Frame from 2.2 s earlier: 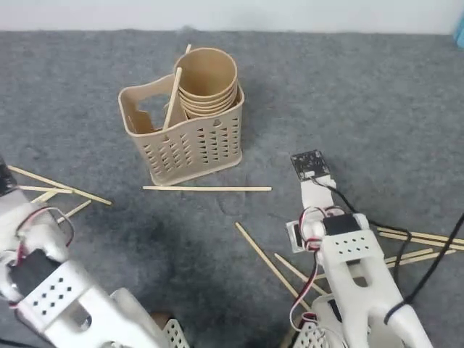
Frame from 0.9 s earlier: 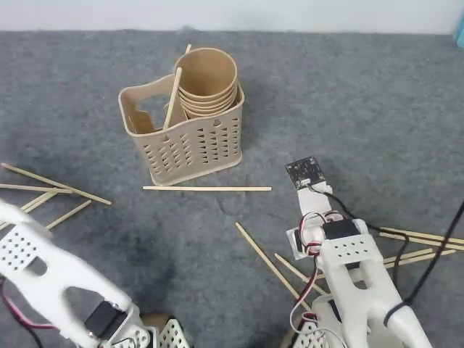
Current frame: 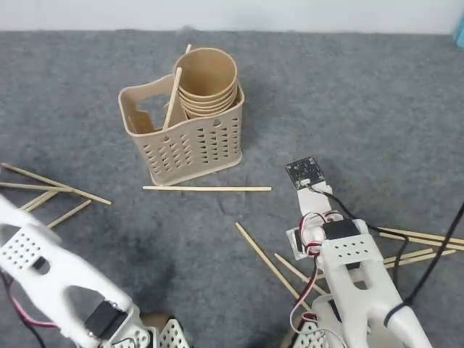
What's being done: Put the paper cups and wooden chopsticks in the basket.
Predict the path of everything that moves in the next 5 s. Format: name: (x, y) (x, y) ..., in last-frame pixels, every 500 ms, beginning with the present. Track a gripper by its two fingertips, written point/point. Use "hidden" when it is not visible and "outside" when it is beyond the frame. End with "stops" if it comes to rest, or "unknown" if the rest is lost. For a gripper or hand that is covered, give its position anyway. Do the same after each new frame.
wooden chopstick: (13, 186) (13, 186) (13, 186) (4, 197) hidden hidden hidden (13, 40) (36, 46) (65, 54) (114, 71)
left gripper: outside outside (1, 187)/(3, 183) outside outside outside outside (0, 13)/(1, 6) (19, 21)/(25, 15) (41, 30)/(52, 26) (73, 44)/(95, 38)

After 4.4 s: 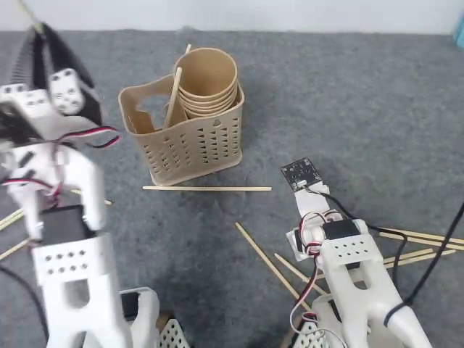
wooden chopstick: (55, 51) (104, 67) (154, 84) (173, 91) stops
wooden chopstick: (57, 184) (57, 184) (57, 184) (57, 184) (57, 184) (57, 184) (57, 184) (56, 182) (52, 188) (34, 175) (8, 152)
wooden chopstick: (9, 222) (9, 222) (9, 222) (9, 222) (9, 222) (9, 222) (9, 222) (9, 220) (5, 225) (2, 228) (2, 228)
wooden chopstick: (41, 232) (41, 232) (41, 232) (41, 232) (41, 232) (41, 232) (41, 232) (41, 230) (31, 244) (25, 256) (25, 256)
left gripper: (34, 28)/(44, 23) (66, 41)/(87, 36) (99, 55)/(130, 49) (63, 68)/(99, 56) (0, 109)/(23, 86) (1, 167)/(16, 144) (6, 184)/(26, 159) (10, 189)/(24, 166) (15, 185)/(23, 171) (19, 181)/(22, 174) outside

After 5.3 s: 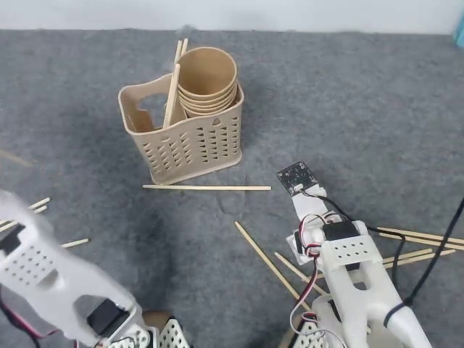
wooden chopstick: (4, 154) (35, 126) (66, 97) (98, 69) (134, 81) (171, 93) stops
left gripper: outside outside outside (61, 20)/(70, 17) (37, 61)/(64, 46) (14, 102)/(59, 75) outside outside outside outside outside

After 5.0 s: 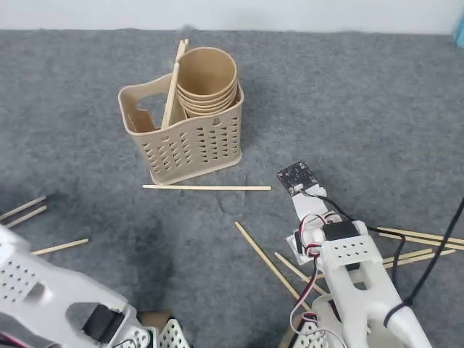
wooden chopstick: (1, 217) (1, 217) hidden (9, 142) (67, 43) (125, 65) (138, 77) (152, 89) (160, 96) stops
wooden chopstick: (2, 228) (2, 244) (2, 264) stops
wooden chopstick: (25, 256) (24, 260) (22, 267) (22, 267) (22, 267) (22, 267) (22, 267) (22, 267) (22, 267) (22, 267) (21, 271)
left gripper: outside outside outside outside (42, 9)/(51, 7) (113, 46)/(121, 43) (70, 111)/(75, 97) (26, 175)/(30, 151) (0, 214)/(2, 183) outside outside

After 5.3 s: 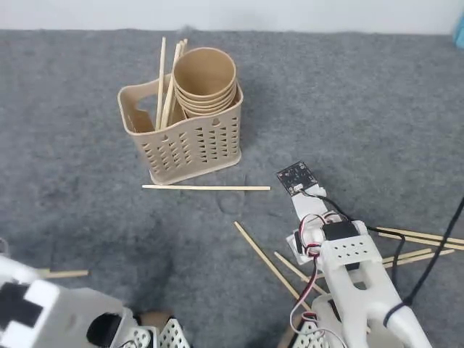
wooden chopstick: (2, 272) (2, 273) (2, 273) (2, 273) hidden hidden hidden hidden (4, 141) (31, 114) (77, 70)
wooden chopstick: (20, 278) (20, 278) (19, 278) (19, 278) hidden hidden hidden hidden (6, 146) (34, 120) (80, 76)
left gripper: outside outside outside (1, 281)/(14, 249) outside outside outside outside outside outside (76, 31)/(87, 27)

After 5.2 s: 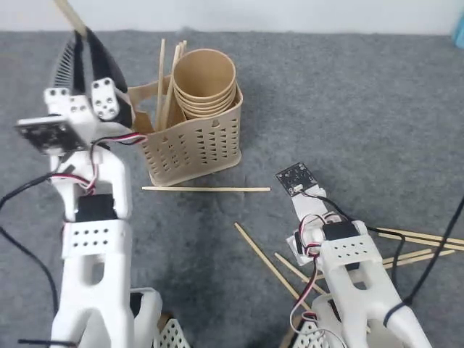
wooden chopstick: (96, 52) (134, 83) (151, 97) stops
wooden chopstick: (99, 58) (136, 88) (152, 101) stops
wooden chopstick: (442, 245) (442, 245) (442, 245) (442, 245) (442, 245) (442, 245) (442, 245) (442, 245) (443, 253) (444, 261) (444, 266)
wooden chopstick: (370, 265) (370, 265) (370, 265) (370, 265) (370, 265) (370, 265) (370, 265) (370, 265) (367, 269) (364, 273) (362, 276)
wooden chopstick: (392, 265) (392, 265) (392, 265) (392, 265) (392, 265) (392, 265) (392, 265) (392, 265) (388, 270) (384, 276) (381, 280)
left gripper: (76, 31)/(87, 27) (112, 70)/(135, 65) (85, 64)/(131, 55) (75, 155)/(118, 140) (72, 211)/(107, 189) (75, 222)/(109, 199) (79, 225)/(113, 204) (83, 228)/(117, 208) stops
right gripper: (312, 248)/(323, 244) (312, 248)/(323, 244) (312, 248)/(323, 244) (312, 248)/(323, 244) (312, 248)/(323, 244) (334, 245)/(349, 244) (362, 241)/(381, 243) (389, 238)/(413, 243) (403, 232)/(420, 239) (417, 227)/(426, 236) (426, 223)/(431, 233)

